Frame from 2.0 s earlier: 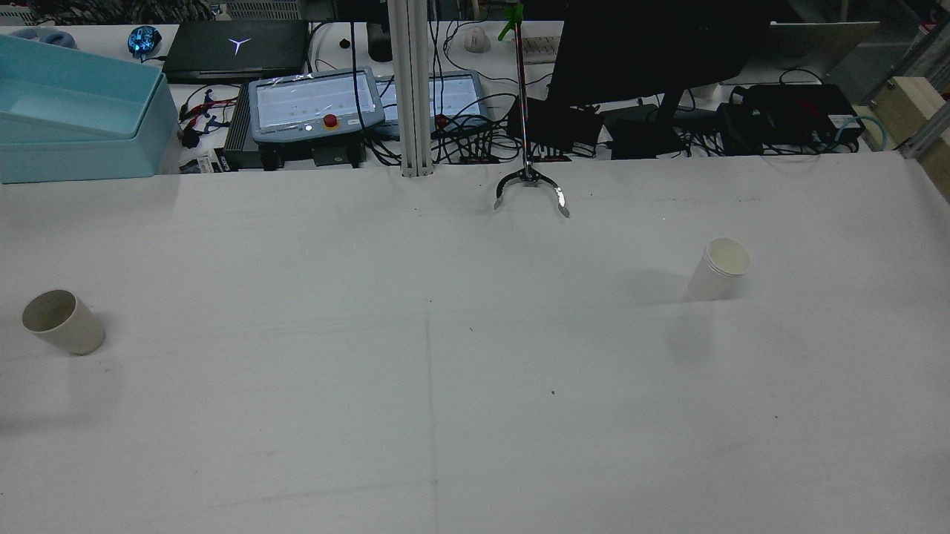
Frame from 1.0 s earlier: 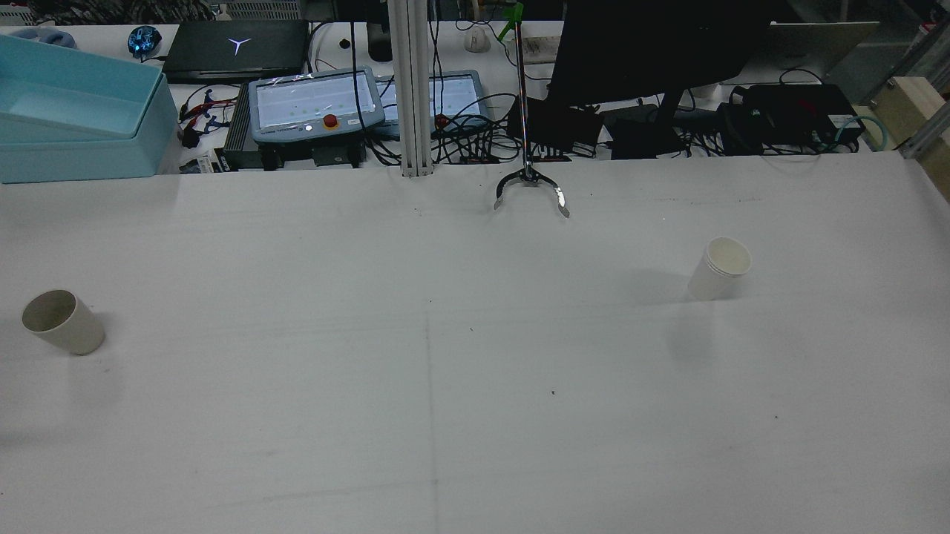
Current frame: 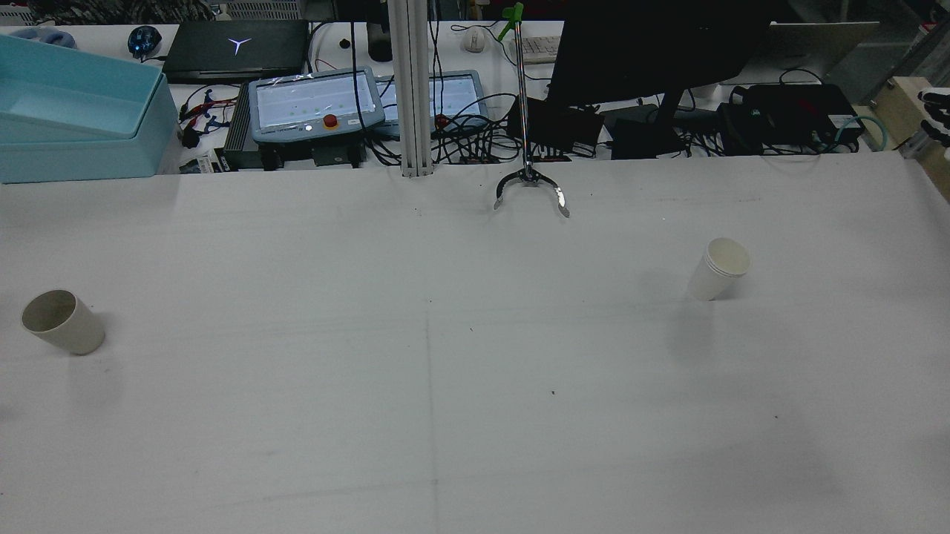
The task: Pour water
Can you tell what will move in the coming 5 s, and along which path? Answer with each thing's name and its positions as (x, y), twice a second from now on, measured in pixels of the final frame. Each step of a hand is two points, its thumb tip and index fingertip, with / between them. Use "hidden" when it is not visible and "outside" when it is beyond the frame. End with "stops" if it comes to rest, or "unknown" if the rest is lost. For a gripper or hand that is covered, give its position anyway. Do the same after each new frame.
left robot hand: outside outside (18, 369)/(4, 267) (41, 369)/(29, 270) (50, 370)/(42, 274) (64, 368)/(60, 280) (80, 360)/(75, 278) (97, 352)/(91, 276) (98, 345)/(83, 295) stops
right robot hand: (946, 154)/(919, 95) (928, 156)/(902, 103) (921, 159)/(895, 105) (917, 160)/(891, 107) (914, 161)/(889, 109) (910, 162)/(886, 110) (908, 160)/(884, 108) (905, 159)/(882, 107) (904, 159)/(882, 109) (909, 165)/(888, 115) (914, 170)/(894, 121)

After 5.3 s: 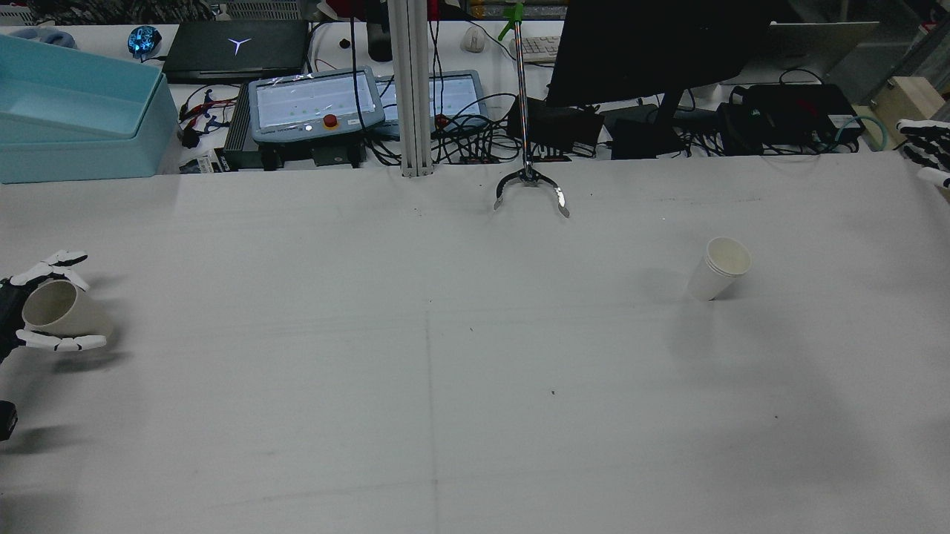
beige cup: (64, 311) (83, 320) (96, 323) stops
white paper cup: (718, 268) (718, 268) (718, 268) (718, 268) (718, 268) (718, 268) (718, 268) (718, 268) (718, 268) (721, 272) (741, 274)
left robot hand: (105, 340)/(88, 286) (107, 350)/(109, 294) (112, 354)/(124, 296) stops
right robot hand: (917, 174)/(898, 125) (895, 199)/(870, 152) (871, 215)/(842, 169) (829, 231)/(801, 184) (778, 255)/(753, 203) (758, 276)/(733, 218) (746, 290)/(719, 230) (722, 297)/(697, 238) (706, 297)/(684, 245) (704, 297)/(688, 256) (722, 293)/(711, 263)

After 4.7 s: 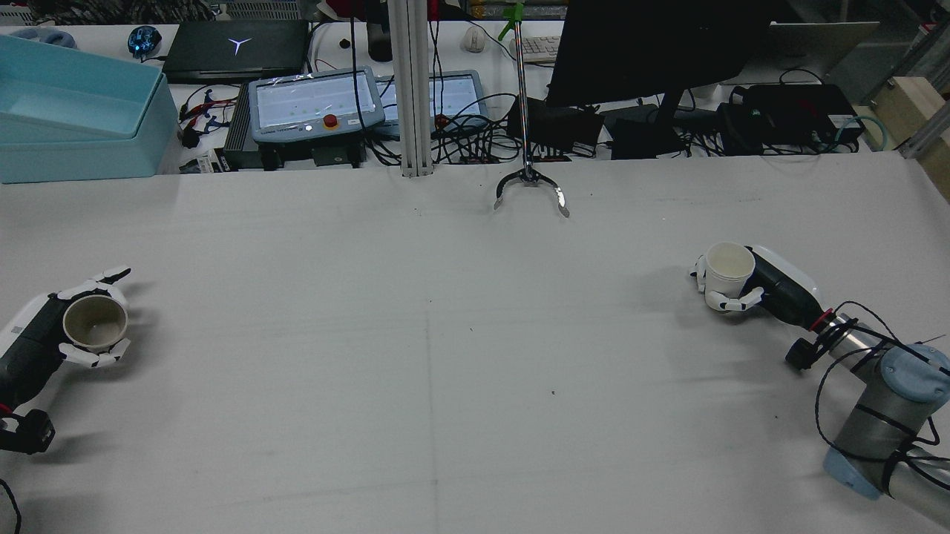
beige cup: (95, 325) (104, 322) (166, 323) (296, 321) (333, 314) (369, 306) (401, 305) (428, 308) (444, 302) (435, 277) (393, 277)
white paper cup: (726, 276) (758, 268) (809, 217) (770, 177) (704, 205) (638, 233) (585, 257) (541, 277) (534, 291) (602, 291) (686, 247)
left robot hand: (114, 357)/(126, 301) (123, 355)/(135, 298) (184, 357)/(195, 300) (306, 356)/(321, 295) (340, 348)/(355, 286) (373, 340)/(388, 278) (403, 339)/(416, 276) (429, 343)/(441, 278) (445, 337)/(455, 271) (438, 312)/(447, 246) (399, 312)/(411, 247)
right robot hand: (708, 298)/(698, 266) (736, 285)/(726, 256) (782, 236)/(772, 205) (744, 200)/(735, 175) (686, 237)/(676, 216) (627, 274)/(617, 257) (578, 300)/(569, 283) (535, 319)/(529, 297) (526, 332)/(522, 309) (589, 331)/(584, 314) (657, 276)/(661, 262)

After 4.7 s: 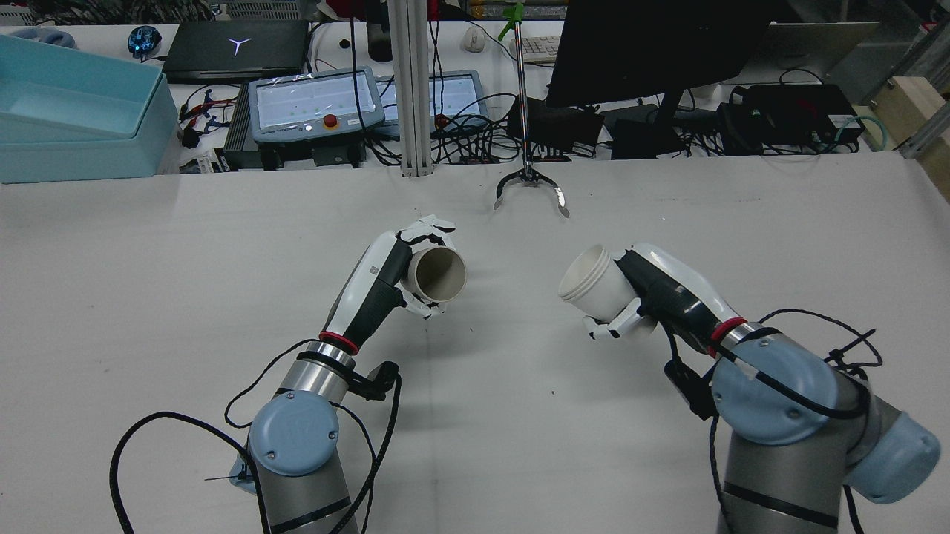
beige cup: (435, 276) (350, 279) (225, 293) (131, 300) (72, 310) (39, 320) (51, 322) (99, 298) (138, 283) stops
white paper cup: (604, 291) (753, 212) (819, 198) (857, 199) (866, 210) (874, 224) (878, 229) (877, 229) (873, 234) (880, 245) (893, 256)
left robot hand: (438, 311)/(447, 245) (358, 314)/(373, 251) (240, 325)/(254, 269) (151, 332)/(163, 277) (95, 342)/(105, 285) (62, 350)/(72, 294) (65, 343)/(61, 268) (59, 339)/(50, 251) (50, 335)/(38, 238) (34, 330)/(24, 231) (13, 327)/(9, 227)
right robot hand: (591, 331)/(586, 314) (714, 234)/(723, 219) (787, 220)/(787, 184) (827, 223)/(823, 175) (834, 235)/(831, 186) (846, 248)/(840, 202) (848, 249)/(844, 206) (847, 249)/(843, 207) (846, 255)/(840, 211) (864, 264)/(846, 214) (893, 272)/(858, 216)

